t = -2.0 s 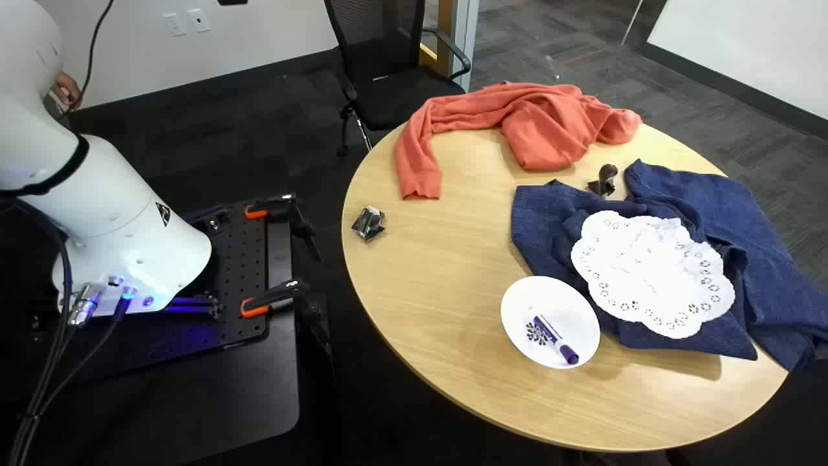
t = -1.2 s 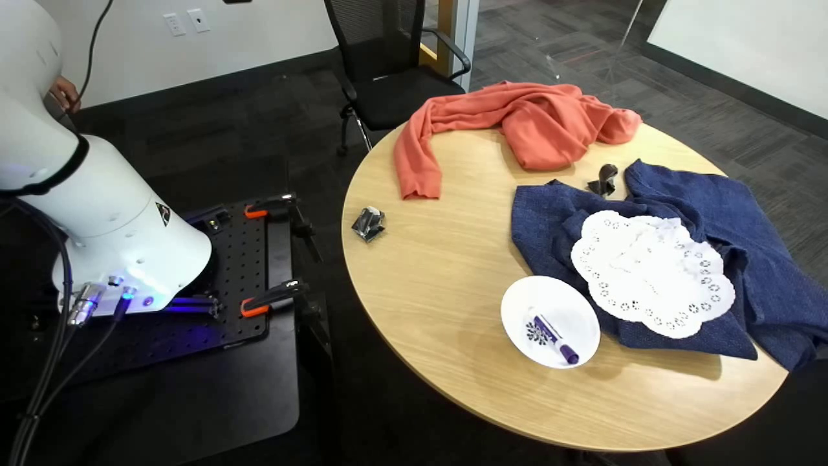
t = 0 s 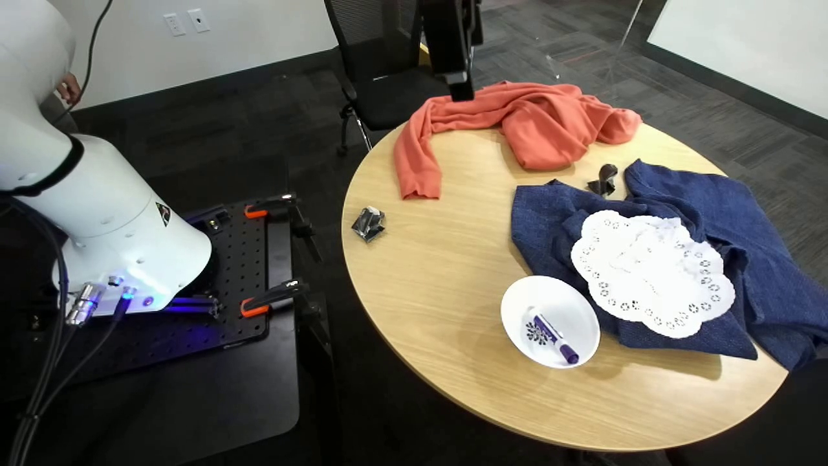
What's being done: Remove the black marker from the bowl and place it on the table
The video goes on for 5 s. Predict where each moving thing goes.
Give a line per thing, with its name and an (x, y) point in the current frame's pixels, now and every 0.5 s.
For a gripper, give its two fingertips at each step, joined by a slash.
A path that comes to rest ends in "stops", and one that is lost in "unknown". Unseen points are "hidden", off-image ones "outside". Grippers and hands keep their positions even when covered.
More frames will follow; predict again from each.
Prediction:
gripper: (469, 97)/(476, 46) (481, 135)/(503, 84) (485, 152)/(520, 101) (512, 212)/(562, 170) (522, 277)/(575, 244) (523, 299)/(572, 271) (522, 303)/(570, 277) (521, 314)/(570, 288) (525, 328)/(573, 303) (533, 335)/(573, 314) (539, 346)/(576, 327)

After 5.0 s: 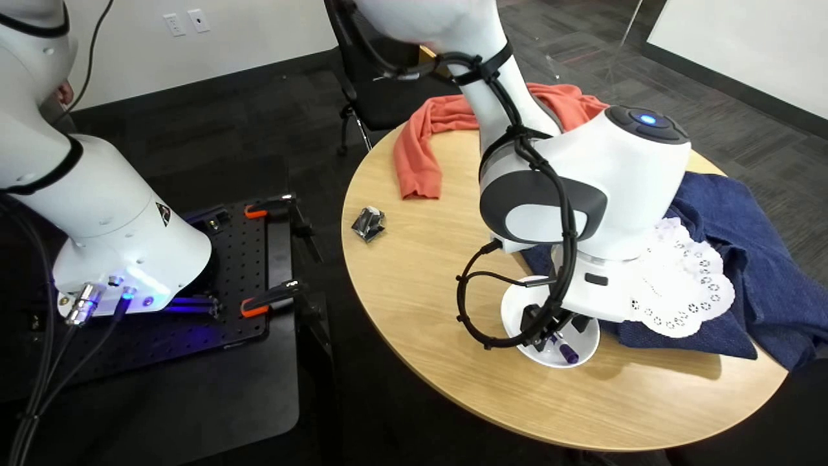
purple and white marker: (554, 337) (556, 336) (568, 329) (569, 300) (539, 256) (506, 220) (480, 191) (471, 177) (471, 175) (472, 179) (471, 189)
gripper: (539, 346)/(576, 327) (550, 353)/(565, 346) (563, 345)/(573, 341) (570, 319)/(581, 314) (542, 271)/(550, 265) (511, 233)/(517, 227) (484, 202)/(487, 196) (476, 189)/(479, 182) (477, 187)/(481, 180) (476, 192)/(480, 186) (475, 199)/(479, 194)

